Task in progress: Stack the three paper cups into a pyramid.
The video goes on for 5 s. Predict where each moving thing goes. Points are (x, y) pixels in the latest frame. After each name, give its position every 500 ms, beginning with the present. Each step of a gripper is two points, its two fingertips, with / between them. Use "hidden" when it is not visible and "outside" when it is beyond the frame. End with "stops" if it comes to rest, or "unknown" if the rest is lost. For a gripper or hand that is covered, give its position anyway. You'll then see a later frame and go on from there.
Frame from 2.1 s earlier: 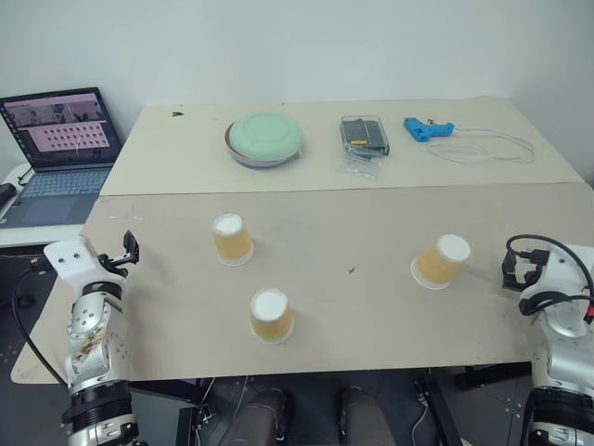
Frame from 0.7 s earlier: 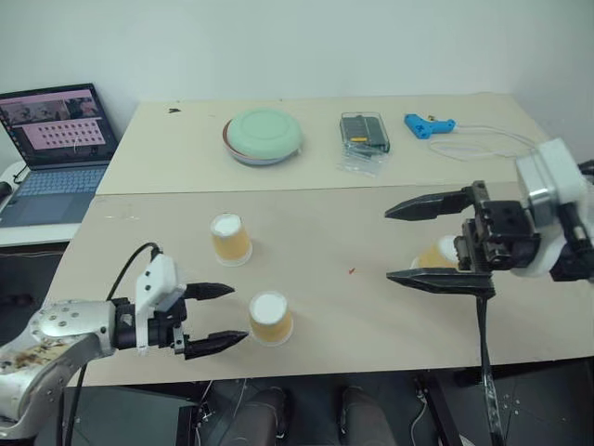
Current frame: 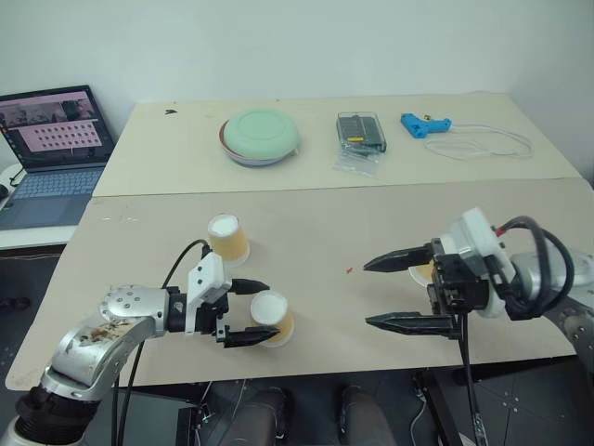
yellow paper cup: (271, 318) (271, 311) (285, 283) (319, 271) (333, 269) (348, 267) (342, 273) stops
yellow paper cup: (231, 240) (231, 240) (234, 237) hidden hidden hidden (271, 223) (278, 221) (277, 221) (276, 218) (267, 227)
left gripper: (280, 331)/(270, 287) (281, 319)/(272, 285) (294, 291)/(281, 260) (329, 271)/(316, 239) (343, 258)/(329, 223) (357, 246)/(342, 207) (274, 192)/(237, 174) (274, 239)/(241, 226) (298, 218)/(265, 201) (299, 206)/(271, 190) (289, 220)/(261, 203)
right gripper: (365, 320)/(363, 268) (361, 314)/(362, 265) (361, 307)/(364, 259) (359, 303)/(364, 256) (358, 302)/(363, 254) (357, 300)/(363, 253) (356, 298)/(360, 251) (354, 299)/(358, 251) (354, 298)/(360, 250) stops

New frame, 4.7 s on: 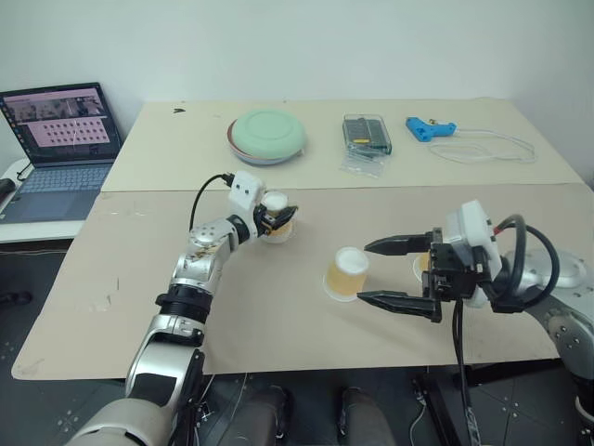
yellow paper cup: (347, 274) (342, 273) (350, 274) (359, 275) (363, 276) (363, 276) (363, 276) (359, 275) stops
yellow paper cup: (276, 217) (261, 234) (286, 252) (311, 270) (318, 274) (317, 276) (315, 276) (312, 276) stops
yellow paper cup: (441, 261) (441, 261) (441, 261) (441, 261) (441, 261) (441, 261) (441, 261) (437, 259) (435, 256) (433, 251) (427, 232)
left gripper: (299, 206)/(269, 190) (282, 229)/(256, 212) (308, 250)/(284, 228) (334, 272)/(313, 245) (341, 286)/(318, 251) (332, 288)/(316, 249) (316, 273)/(308, 231) (298, 281)/(294, 236) (292, 286)/(289, 240) (292, 282)/(288, 235) (292, 279)/(286, 233)
right gripper: (356, 295)/(364, 248) (356, 294)/(365, 248) (359, 291)/(369, 246) (361, 288)/(372, 243) (360, 286)/(373, 242) (361, 286)/(373, 242) (382, 269)/(399, 225) (439, 288)/(466, 258) (446, 280)/(478, 261) (423, 251)/(456, 234) (415, 223)/(449, 204)

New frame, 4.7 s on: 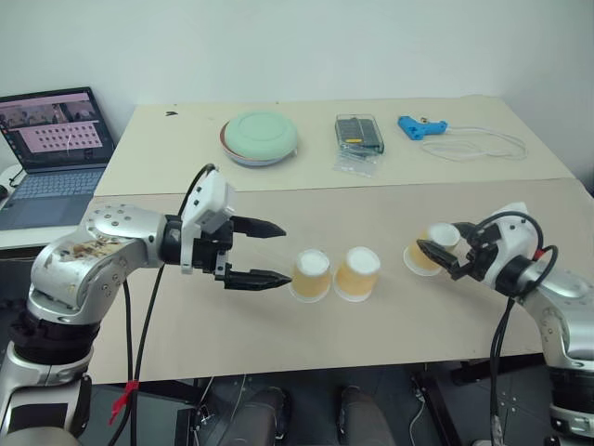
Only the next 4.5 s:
yellow paper cup: (431, 249) (425, 220) (420, 191) (386, 196) (346, 238) (339, 235) (339, 242) (340, 245) (344, 246) (348, 247)
left gripper: (292, 280)/(287, 233) (292, 279)/(286, 233) (292, 279)/(284, 233) (292, 280)/(284, 234) (292, 280)/(285, 234) (293, 279)/(285, 234) (292, 278)/(284, 233) (294, 277)/(285, 232) (266, 232)/(245, 203) (229, 172)/(191, 164)
right gripper: (417, 241)/(450, 224) (414, 212)/(448, 191) (411, 182)/(446, 157) (380, 196)/(402, 158) (341, 242)/(347, 203) (332, 241)/(341, 200) (333, 247)/(340, 207) (331, 256)/(333, 210) (393, 205)/(412, 173) (474, 144)/(519, 131)

